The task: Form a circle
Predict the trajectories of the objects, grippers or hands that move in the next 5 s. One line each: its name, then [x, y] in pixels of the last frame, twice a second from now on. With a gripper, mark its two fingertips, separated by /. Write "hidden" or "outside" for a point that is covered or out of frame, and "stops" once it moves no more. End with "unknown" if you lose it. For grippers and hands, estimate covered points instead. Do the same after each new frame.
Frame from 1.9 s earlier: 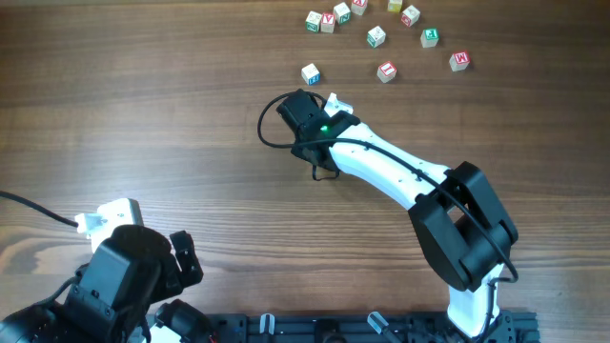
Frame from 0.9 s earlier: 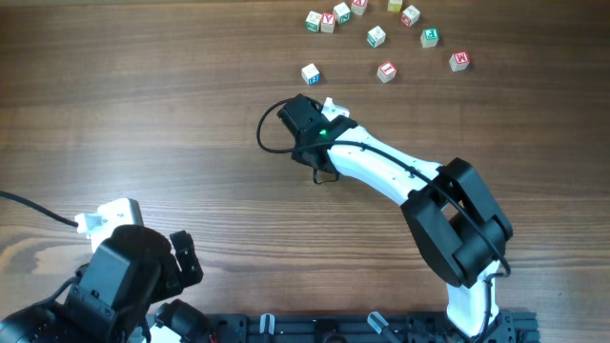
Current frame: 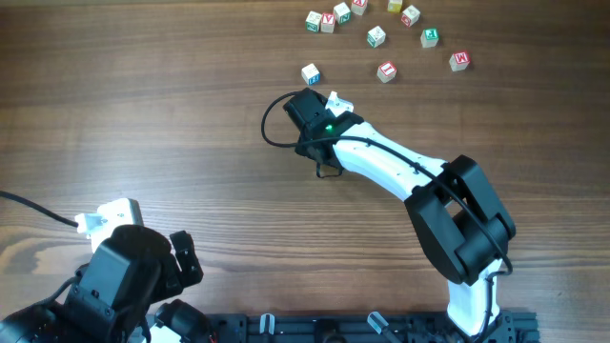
robot's right gripper: [313, 143]/[332, 150] [313, 148]/[326, 152] [313, 147]/[325, 151] [314, 147]/[325, 151] [316, 146]/[329, 152] [314, 144]/[329, 150] [315, 144]/[328, 150] [315, 143]/[329, 149] [310, 146]/[335, 156] [320, 123]/[363, 147] [341, 117]/[367, 151]

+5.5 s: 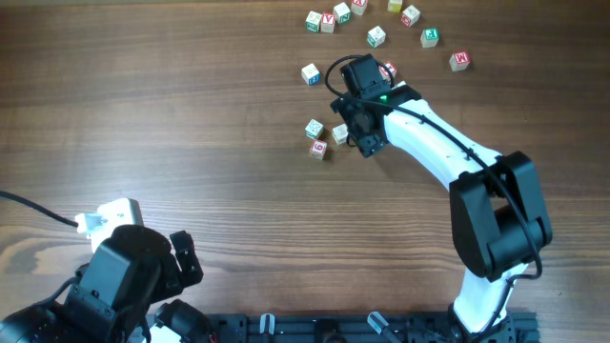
robot's right gripper: [345, 111]/[365, 141] [342, 123]/[356, 144] [337, 127]/[349, 143] [337, 120]/[354, 142] [341, 122]/[353, 142] [337, 125]/[347, 141] [336, 128]/[343, 141] [337, 130]/[341, 143] [345, 124]/[352, 146] stops

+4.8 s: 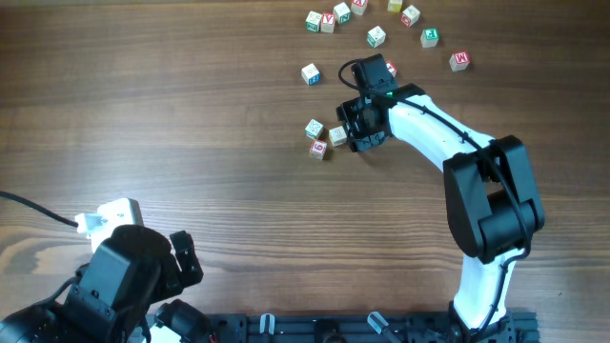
robot's right gripper: [344, 122]/[352, 142] [341, 123]/[349, 139] [341, 123]/[350, 140] [342, 127]/[349, 138] [339, 133]/[344, 144] [345, 132]/[350, 146] [356, 120]/[370, 154] [363, 134]/[365, 137] [367, 160]/[367, 161] [345, 155]/[345, 155] [338, 154]/[338, 154]

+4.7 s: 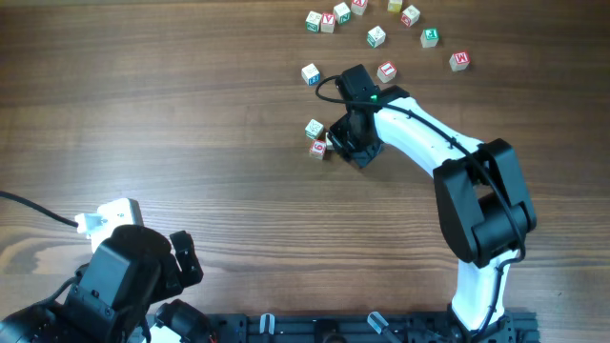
robot's right gripper: [343, 155]/[343, 155] [337, 153]/[338, 153] [334, 154]/[334, 154] [332, 151]/[333, 151] [332, 150]/[332, 151] [332, 150]/[332, 150] [342, 160]/[342, 160] [339, 86]/[340, 86] [336, 86]/[337, 86] [324, 93]/[324, 93] [322, 103]/[323, 104]

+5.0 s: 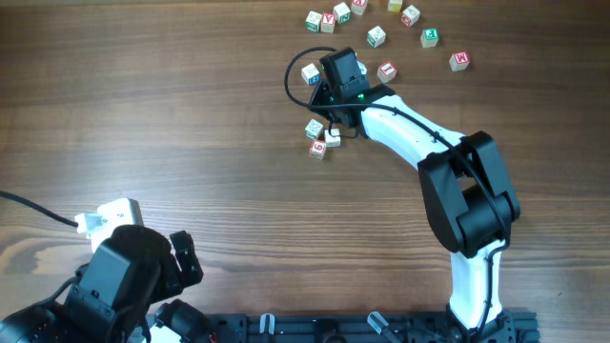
robot's right gripper: [322, 103]/[323, 104] [313, 113]/[313, 114] [318, 113]/[318, 114] [318, 115]/[319, 115] [318, 116]/[319, 116] [319, 118]/[320, 118] [320, 120]/[320, 120] [320, 106]/[320, 106] [306, 101]/[306, 101] [308, 112]/[308, 113] [310, 116]/[311, 116]

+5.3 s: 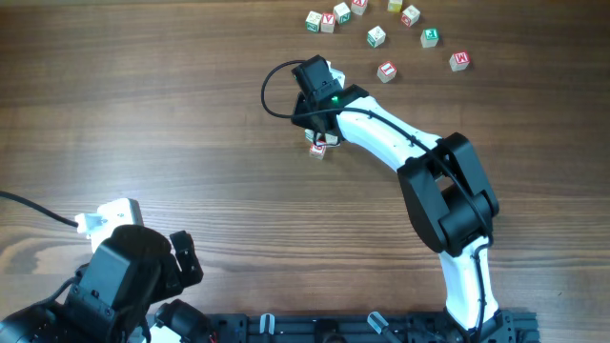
robot's right gripper: [310, 116]/[311, 116] [310, 116]/[311, 116] [311, 118]/[312, 118] [313, 108]/[314, 108] [327, 113]/[327, 114] [325, 112]/[325, 112] [324, 116]/[325, 116] [325, 118]/[326, 118] [321, 118]/[321, 118] [318, 118]/[319, 118] [328, 116]/[328, 116]

